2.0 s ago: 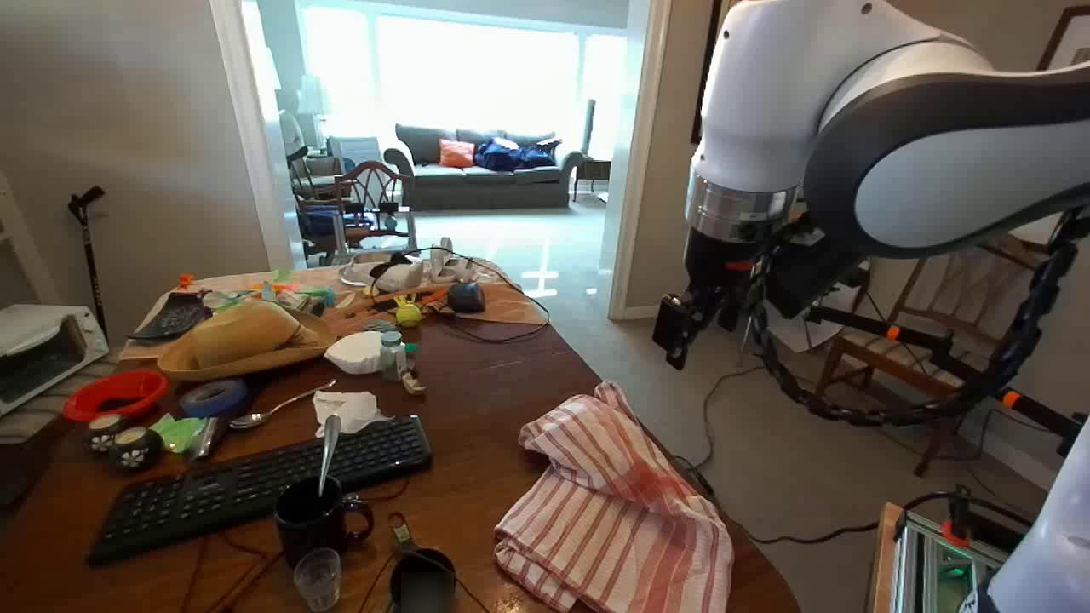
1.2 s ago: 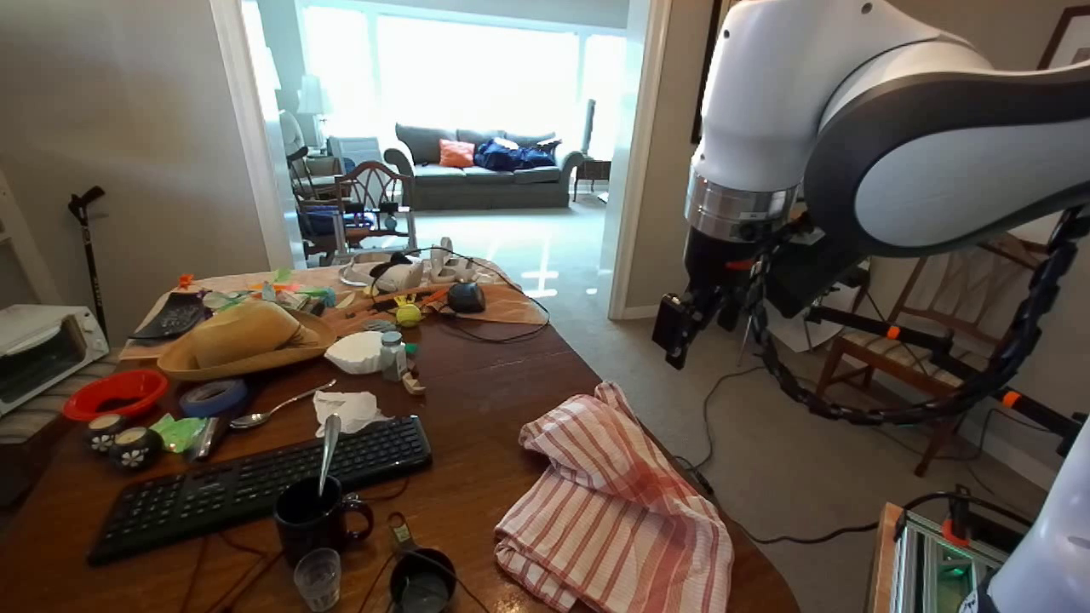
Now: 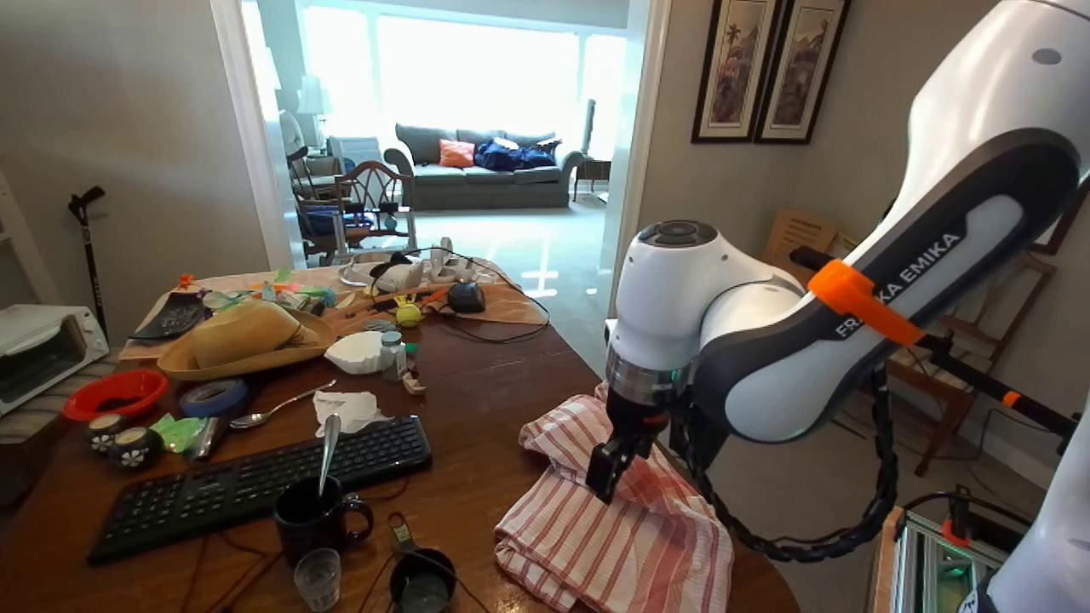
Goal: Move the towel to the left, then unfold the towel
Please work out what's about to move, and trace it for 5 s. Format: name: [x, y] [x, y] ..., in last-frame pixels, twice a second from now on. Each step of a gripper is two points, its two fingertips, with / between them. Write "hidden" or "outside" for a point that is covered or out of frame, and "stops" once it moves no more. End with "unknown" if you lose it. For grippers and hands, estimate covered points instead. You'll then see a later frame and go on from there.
red and white striped towel: [613, 514] [613, 514] [613, 514] [613, 514] [613, 514] [613, 514] [612, 517] [597, 529] [581, 543] [565, 555] [563, 557]
gripper: [639, 454]/[606, 496] [624, 473]/[590, 518] [623, 473]/[589, 517] [610, 475]/[576, 523] [593, 502]/[556, 552] [581, 537]/[550, 578] [561, 550]/[552, 562] [549, 572]/[543, 581] outside outside outside

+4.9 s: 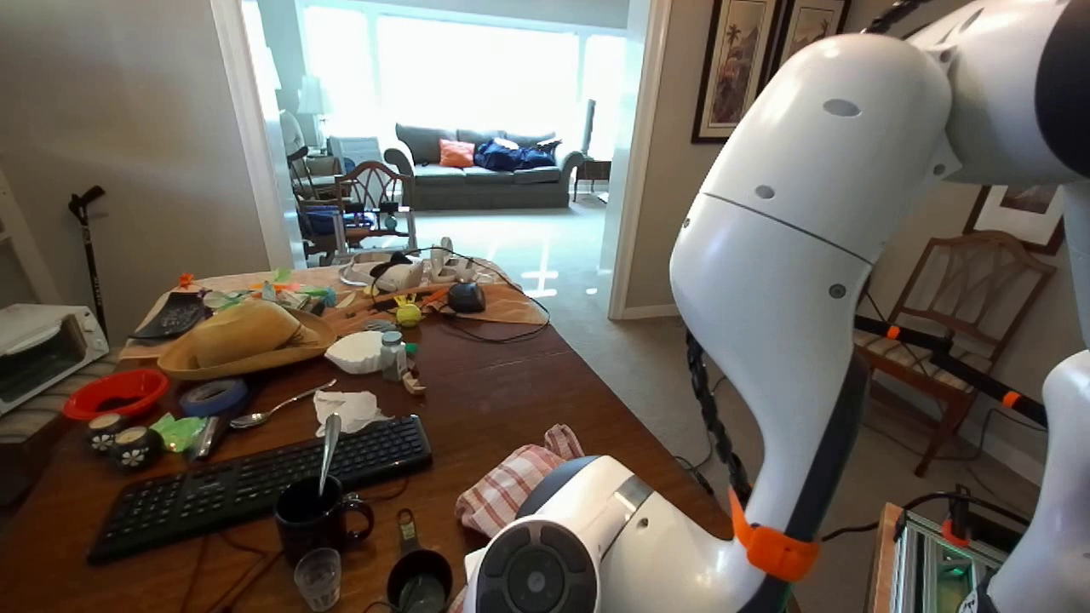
red and white striped towel: [562, 557] [564, 557] [564, 557] [564, 557] [564, 557] [565, 557] [569, 553] [579, 547] [590, 541] stops
gripper: outside [527, 546]/[478, 611] [532, 453]/[487, 498] [523, 483]/[481, 530] [506, 503]/[479, 533] [496, 509]/[494, 511] [514, 481]/[512, 482] [580, 429]/[579, 430] [636, 408]/[635, 409] [645, 400]/[644, 400] [601, 374]/[599, 374]

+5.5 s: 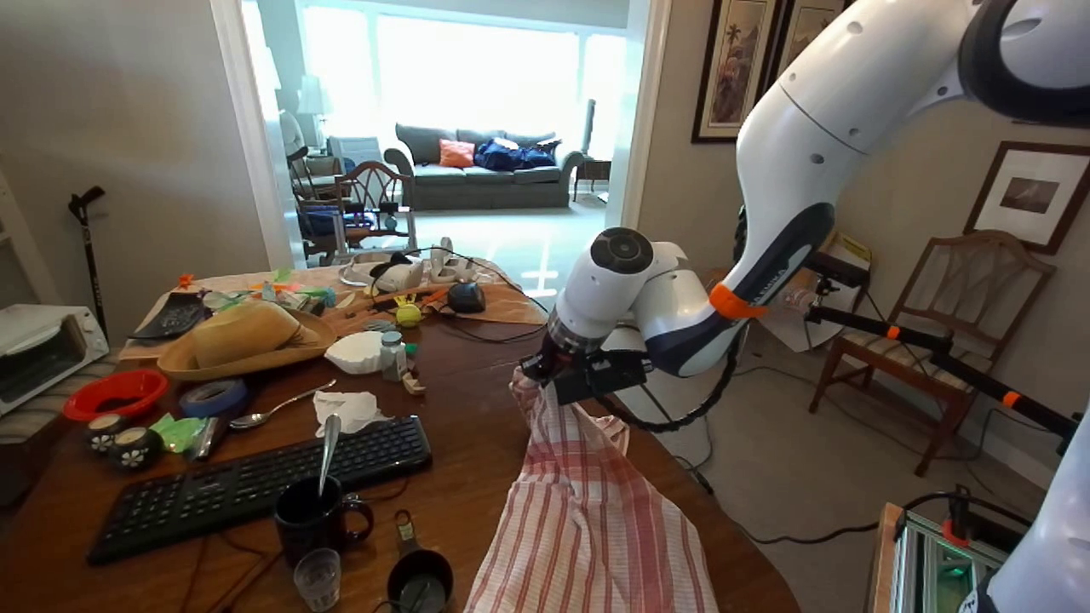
gripper: [546, 382]/[545, 382] [541, 398]/[523, 405] [592, 385]/[553, 401] [641, 408]/[607, 418] [639, 411]/[605, 414] [650, 392]/[615, 394] [645, 400]/[610, 400] [643, 414]/[612, 418] [642, 415]/[607, 423] [635, 419]/[605, 427] [634, 429]/[609, 437]

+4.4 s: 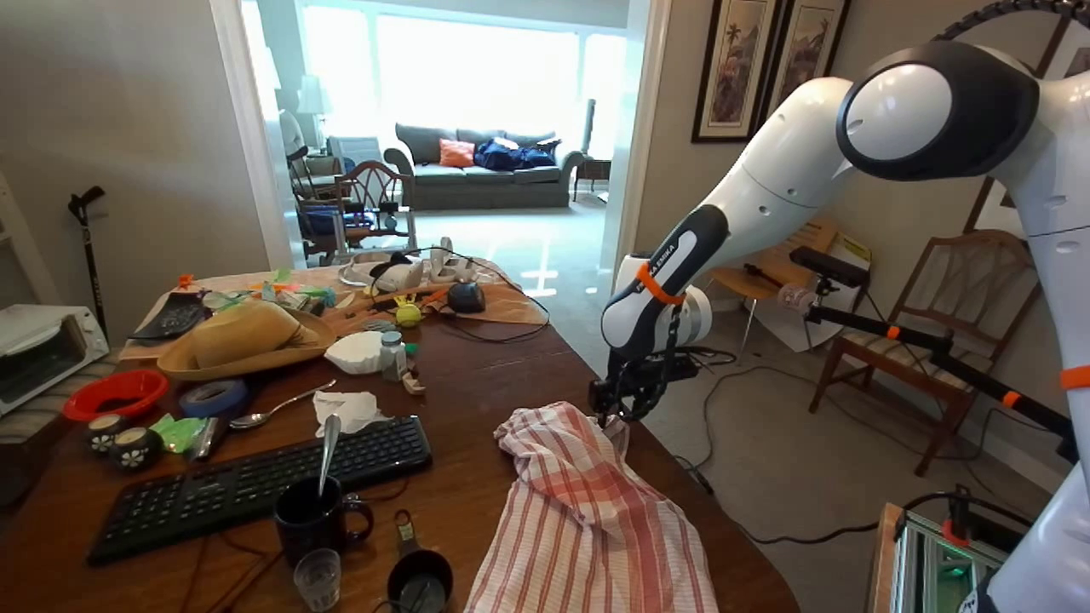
red and white striped towel: [588, 531] [588, 531] [588, 531] [590, 528] [591, 524] [596, 504] [603, 483] [609, 473] [603, 451] [581, 433] [569, 429]
gripper: [635, 417]/[604, 425] [635, 427]/[609, 435] [630, 424]/[599, 434] [616, 427]/[603, 432] [606, 429]/[603, 431] [584, 387]/[581, 389] [603, 343]/[599, 345] [606, 338]/[603, 340] [590, 313]/[587, 316] [583, 286]/[580, 288] [583, 273]/[580, 276]

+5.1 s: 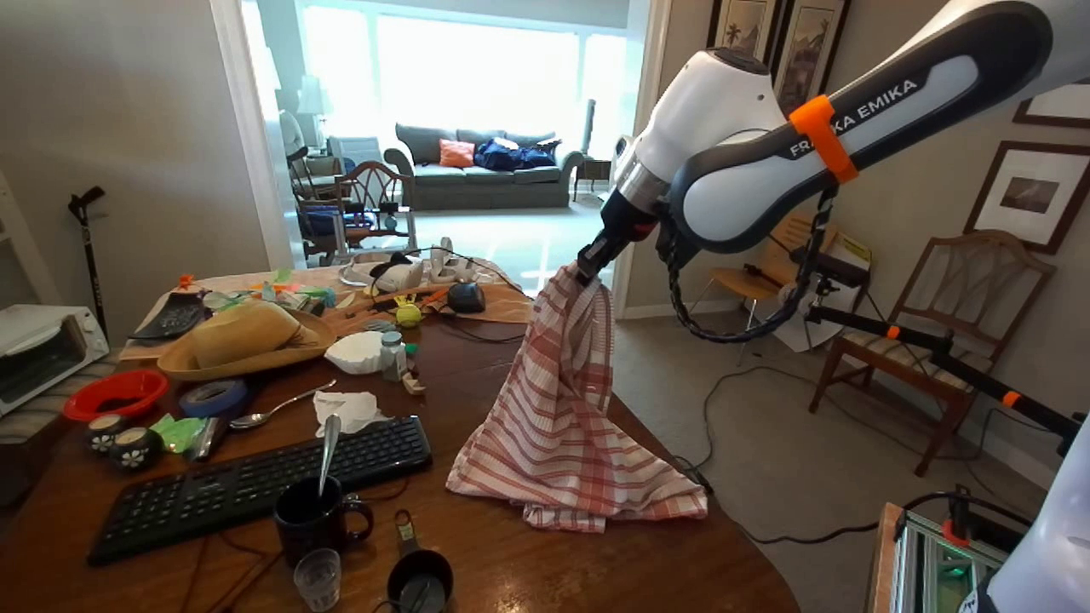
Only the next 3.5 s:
red and white striped towel: [567, 429] [566, 435] [565, 441] [564, 447] stops
gripper: [585, 279]/[582, 282] [595, 302]/[592, 305] [601, 300]/[597, 302] [595, 312]/[592, 314] [592, 342]/[589, 345] [599, 346]/[589, 355] [615, 339]/[593, 367] [653, 341]/[629, 374]

